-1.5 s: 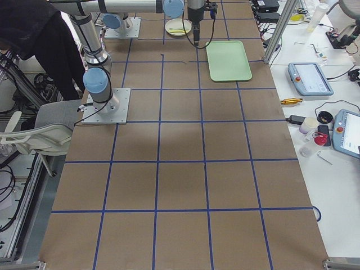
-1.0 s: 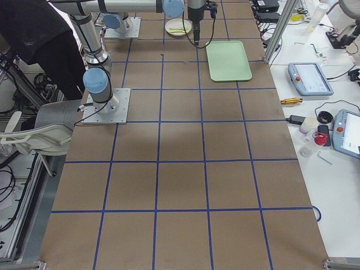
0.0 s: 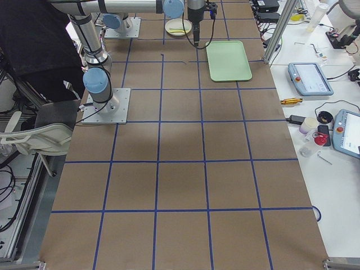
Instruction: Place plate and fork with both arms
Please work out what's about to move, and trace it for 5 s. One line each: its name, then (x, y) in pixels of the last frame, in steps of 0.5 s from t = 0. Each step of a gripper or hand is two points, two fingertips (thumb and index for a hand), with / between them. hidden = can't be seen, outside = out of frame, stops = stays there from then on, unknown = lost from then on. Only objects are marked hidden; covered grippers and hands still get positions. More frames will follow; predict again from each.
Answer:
cream round plate: (178, 27) (178, 27) (178, 27) (178, 27) (178, 27) (178, 27) (182, 27) (189, 29) (211, 38) (228, 46) (229, 50)
yellow plastic fork: (178, 31) (178, 31) (178, 31) (178, 31) (178, 31) (178, 31) (182, 31) (189, 33) (210, 43) (227, 52) (228, 56)
pale green spoon: (177, 28) (177, 28) (177, 28) (177, 28) (177, 28) (177, 28) (181, 29) (188, 30) (208, 40) (225, 49) (226, 53)
smartphone: hidden hidden hidden (46, 32) (39, 55) (33, 79) (28, 85) (25, 86) stops
robot's left gripper: outside/(191, 2) outside/(191, 2) outside/(190, 5) (186, 9)/(187, 16) (179, 15)/(179, 21) (177, 20)/(177, 22) (178, 21)/(178, 21) (187, 20)/(187, 20) (210, 26)/(210, 26) (227, 41)/(227, 42) (227, 48)/(227, 48)

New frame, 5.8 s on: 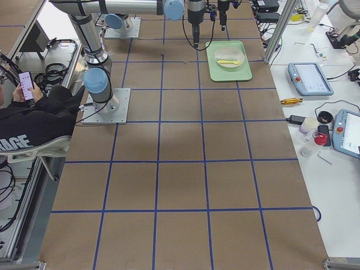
smartphone: (27, 86) (29, 86) (31, 85) (33, 85) (35, 86) (34, 85) stops
hand on the left: (20, 84)/(22, 84) (22, 84)/(24, 84) (24, 84)/(27, 83) (27, 88)/(28, 86) (29, 92)/(29, 90) outside outside outside outside outside outside
hand on the right: (29, 89)/(34, 82) (31, 87)/(36, 82) (33, 84)/(38, 82) (34, 86)/(40, 82) (35, 88)/(42, 83) (33, 88)/(41, 82) stops
robot's left gripper: (220, 25)/(222, 30) (204, 5)/(205, 12) outside/(192, 2) stops
robot's right gripper: (195, 37)/(196, 47) (195, 37)/(195, 47) (195, 37)/(196, 47) (199, 38)/(199, 49) (216, 41)/(218, 51) (220, 50)/(222, 60) (224, 53)/(225, 60) (224, 59)/(224, 62) (224, 60)/(225, 64) stops

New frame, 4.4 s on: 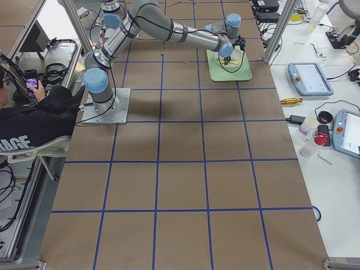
yellow plastic fork: (229, 62) (229, 62) (231, 61) (233, 59) (232, 64) (230, 71) (229, 75) stops
robot's right gripper: (225, 61)/(225, 64) (225, 62)/(225, 64) (226, 59)/(226, 61) (229, 57)/(230, 59) (229, 68)/(229, 70) (225, 73)/(225, 75) (223, 63)/(226, 72) (211, 47)/(214, 58) (193, 33)/(195, 45) (198, 36)/(196, 48) (193, 35)/(191, 46)

